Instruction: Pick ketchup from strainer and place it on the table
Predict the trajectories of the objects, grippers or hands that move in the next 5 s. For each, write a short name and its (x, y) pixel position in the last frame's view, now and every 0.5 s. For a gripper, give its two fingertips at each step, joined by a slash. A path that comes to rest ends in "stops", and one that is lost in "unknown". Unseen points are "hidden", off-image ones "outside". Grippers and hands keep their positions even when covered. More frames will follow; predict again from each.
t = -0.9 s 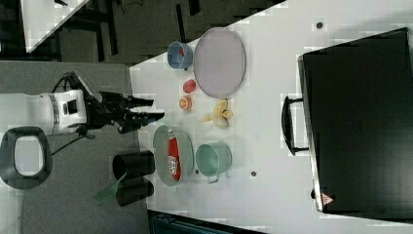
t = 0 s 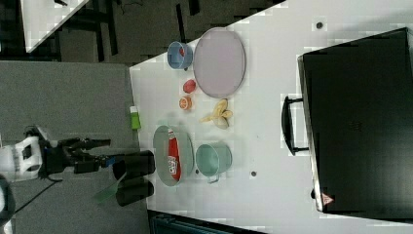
red ketchup bottle: (174, 157) (174, 157) (174, 157) (174, 157) (174, 156) (174, 153) (154, 153) (131, 153) (121, 143) (135, 109) (180, 96)
black robot gripper: (110, 142)/(123, 158) (115, 158)/(124, 163) (130, 168)/(136, 167) (159, 168)/(164, 168) (172, 164)/(176, 165) (176, 160)/(179, 160) (157, 160)/(161, 160) (135, 160)/(139, 161) (125, 151)/(129, 152) (140, 121)/(144, 121) (185, 110)/(190, 109)

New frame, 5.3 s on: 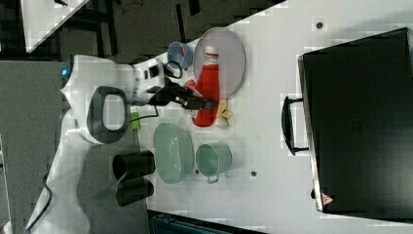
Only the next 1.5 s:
red ketchup bottle: (207, 90) (221, 107) (234, 117) (246, 116)
black robot gripper: (212, 105)/(217, 105) (226, 120)/(231, 120) (238, 128)/(243, 129) (247, 127)/(252, 129)

